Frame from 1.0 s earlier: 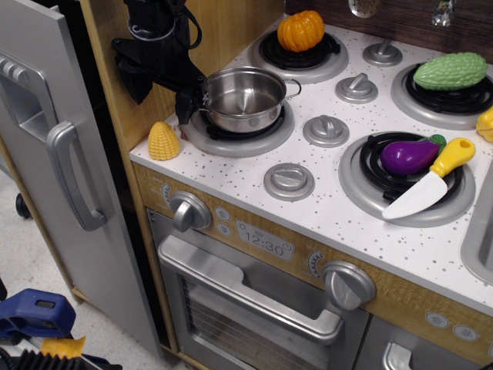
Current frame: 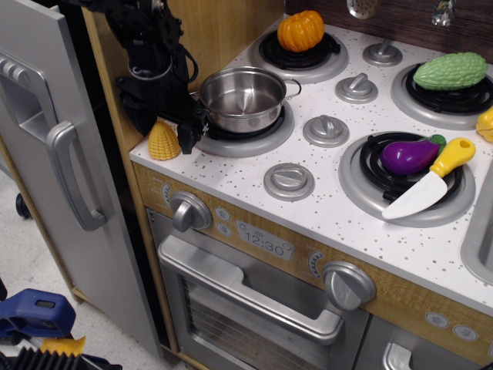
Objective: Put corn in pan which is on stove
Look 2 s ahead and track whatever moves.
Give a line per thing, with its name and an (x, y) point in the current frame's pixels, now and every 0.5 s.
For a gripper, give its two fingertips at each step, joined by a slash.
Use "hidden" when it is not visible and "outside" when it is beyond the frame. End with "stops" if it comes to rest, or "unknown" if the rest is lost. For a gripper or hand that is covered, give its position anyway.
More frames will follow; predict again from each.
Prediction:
yellow toy corn: (163, 142) (165, 140) (162, 134) (172, 86) (210, 71)
black robot gripper: (144, 136)/(186, 153) (147, 141)/(185, 157) (146, 136)/(180, 150) (157, 89)/(190, 103) (197, 73)/(228, 86)

